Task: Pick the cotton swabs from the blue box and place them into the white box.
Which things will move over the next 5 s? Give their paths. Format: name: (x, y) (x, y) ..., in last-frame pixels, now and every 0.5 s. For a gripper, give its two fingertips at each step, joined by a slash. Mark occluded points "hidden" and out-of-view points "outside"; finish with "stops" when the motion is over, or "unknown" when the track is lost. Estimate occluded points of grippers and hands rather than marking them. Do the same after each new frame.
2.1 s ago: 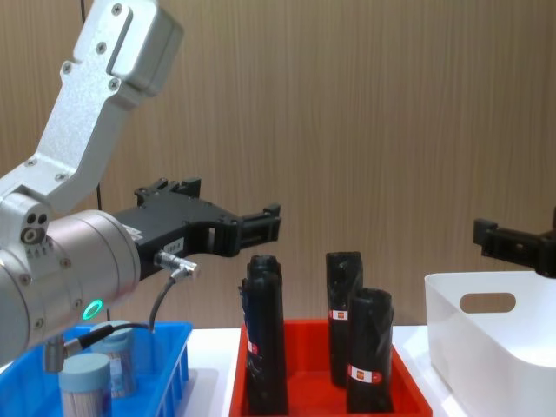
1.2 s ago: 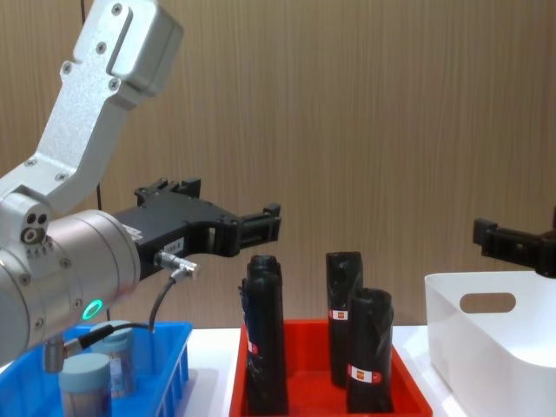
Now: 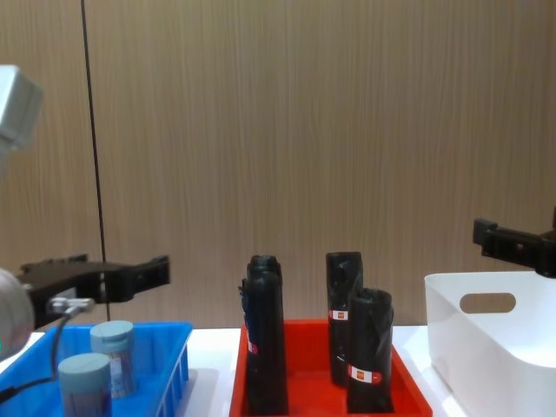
cotton swab jar with blue lid: (86, 395) (86, 395) (86, 395) (86, 395) (86, 395) (86, 395) (87, 393) (92, 384) (105, 341) (132, 285) (176, 261)
left gripper: (164, 270)/(83, 264) (115, 312)/(33, 308) (93, 340)/(14, 336) (95, 355)/(33, 350) (106, 365)/(65, 359) (109, 375)/(68, 367) (113, 378)/(76, 369) (114, 368)/(87, 361) (126, 328)/(97, 322) (152, 274)/(115, 265) (191, 248)/(155, 239)

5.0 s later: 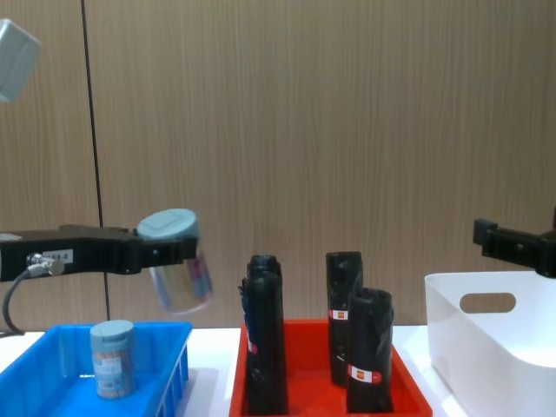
cotton swab jar with blue lid: (176, 261) (221, 264) (266, 281) (299, 299) (310, 308) (313, 311) stops
left gripper: (191, 248)/(155, 239) (231, 250)/(194, 240) (268, 266)/(236, 250) (294, 283)/(270, 261) (302, 292)/(280, 265) (304, 295)/(283, 267) stops
right gripper: (479, 232)/(554, 219) (479, 232)/(554, 219) (479, 232)/(554, 219) (479, 232)/(554, 219) (476, 231)/(552, 215) (471, 237)/(540, 214) (467, 247)/(522, 216) (486, 271)/(521, 242) (486, 308)/(504, 269) (450, 329)/(465, 283) (405, 347)/(422, 294)

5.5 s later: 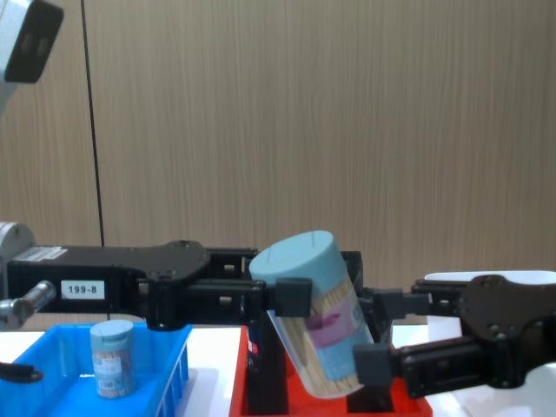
cotton swab jar with blue lid: (314, 313) (314, 313) (314, 313) (313, 312) (317, 308) (325, 301) (374, 277) (442, 247) (493, 233) (534, 244) (552, 282)
right gripper: (361, 364)/(379, 305) (329, 375)/(351, 309) (305, 378)/(326, 311) (297, 369)/(314, 316) (300, 360)/(317, 317) (309, 352)/(328, 311) (359, 323)/(378, 287) (423, 285)/(445, 257) (474, 265)/(497, 244) (515, 270)/(539, 253) (531, 277)/(554, 263)

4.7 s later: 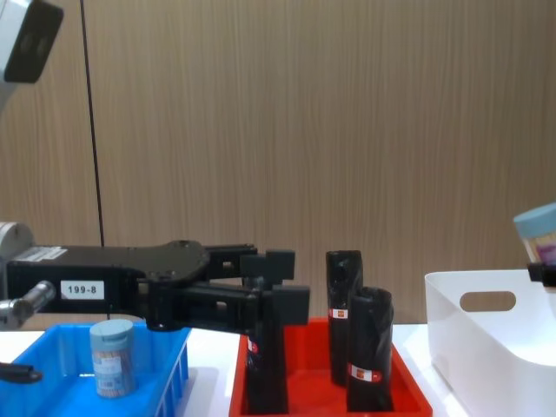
cotton swab jar with blue lid: (550, 248) (553, 306) (554, 352) stops
left gripper: (302, 305)/(288, 265) (303, 305)/(288, 265) (308, 306)/(289, 265) (327, 304)/(292, 264) (328, 292)/(282, 255) (329, 281)/(272, 245) (326, 269)/(260, 235) (308, 252)/(237, 218) (289, 234)/(212, 202) (277, 223)/(197, 192) (276, 222)/(195, 192)
right gripper: (532, 272)/(554, 257) (530, 280)/(554, 267) (525, 286)/(554, 275) (507, 282)/(554, 272) (497, 265)/(554, 254) (486, 248)/(554, 235) (478, 234)/(554, 220) (478, 233)/(554, 219) (479, 232)/(554, 219) (476, 234)/(554, 220) (462, 247)/(538, 233)

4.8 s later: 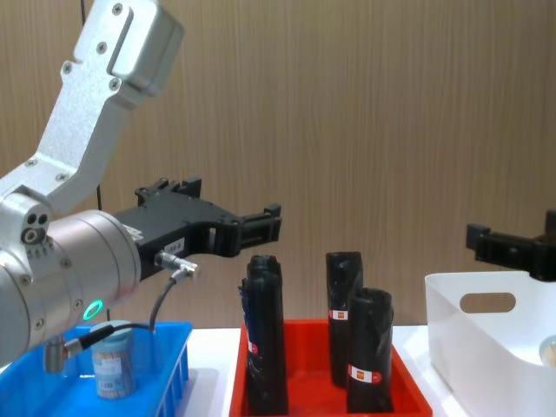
black trash bag roll: (370, 358) (370, 358) (370, 358) (370, 358) (370, 358) (370, 358) (367, 358) (360, 352) (364, 326) (394, 271) (441, 220)
right gripper: (472, 237)/(551, 222) (449, 263)/(520, 248) (419, 291)/(482, 279) (384, 312)/(447, 300) (365, 318)/(420, 305) (344, 317)/(389, 305) (331, 317)/(364, 306) (332, 303)/(357, 292) (347, 267)/(369, 256) (381, 204)/(403, 198) (430, 156)/(453, 152)

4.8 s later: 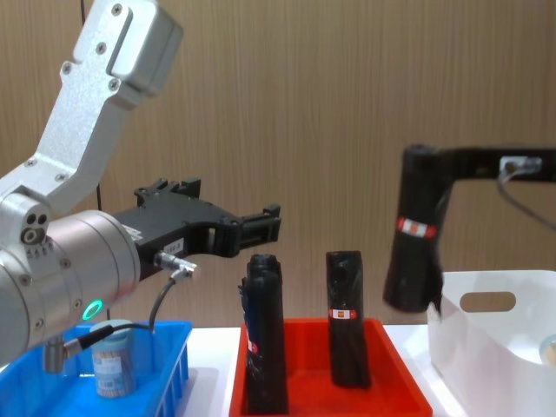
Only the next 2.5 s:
black trash bag roll: (419, 229) (475, 206) (517, 208) (525, 272) (519, 334) (519, 335)
right gripper: (407, 164)/(430, 160) (466, 144)/(488, 140) (506, 146)/(530, 142) (504, 174)/(545, 169) (491, 182)/(550, 175) (486, 181)/(549, 174)

